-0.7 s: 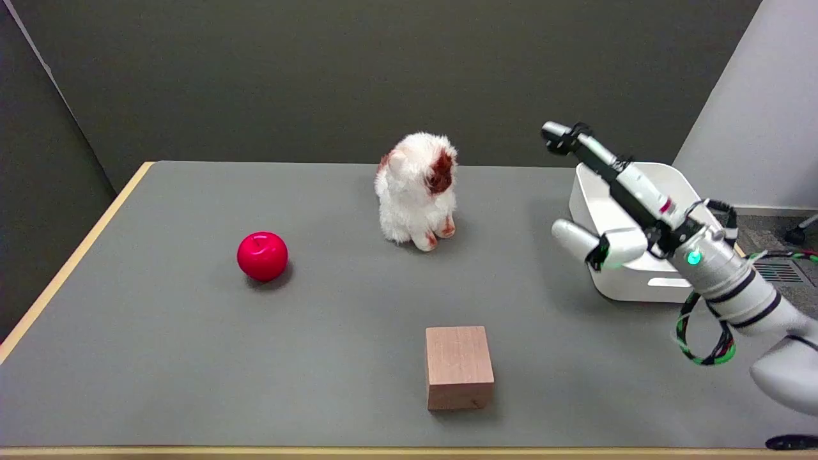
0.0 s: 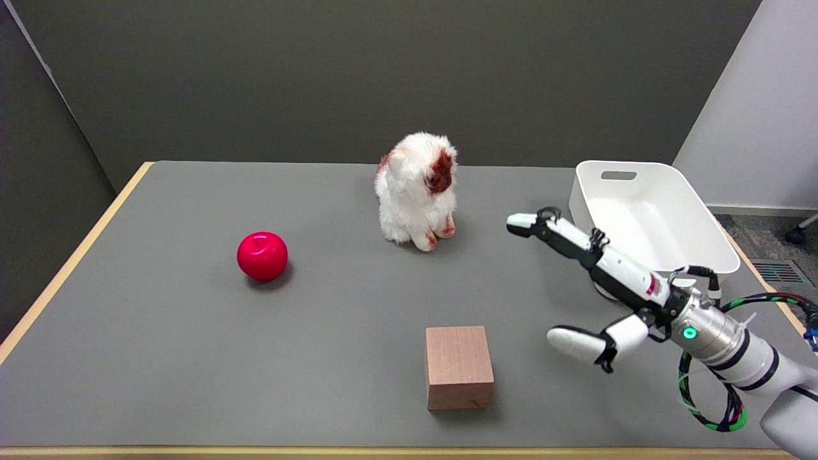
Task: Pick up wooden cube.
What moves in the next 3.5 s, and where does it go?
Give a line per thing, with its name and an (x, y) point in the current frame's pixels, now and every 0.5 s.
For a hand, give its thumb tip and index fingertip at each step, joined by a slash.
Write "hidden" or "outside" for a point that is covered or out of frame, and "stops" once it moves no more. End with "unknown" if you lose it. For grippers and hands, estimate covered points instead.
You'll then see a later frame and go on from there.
wooden cube: (459, 368) (459, 368) (459, 368) (459, 368) (459, 368) (458, 367) (458, 361) (461, 335)
white robot hand: (550, 336)/(509, 224) (526, 368)/(479, 260) (501, 387)/(454, 282) (481, 395)/(438, 293) (472, 397)/(431, 300) (469, 397)/(432, 308) (467, 404)/(440, 314) (468, 387)/(453, 296)

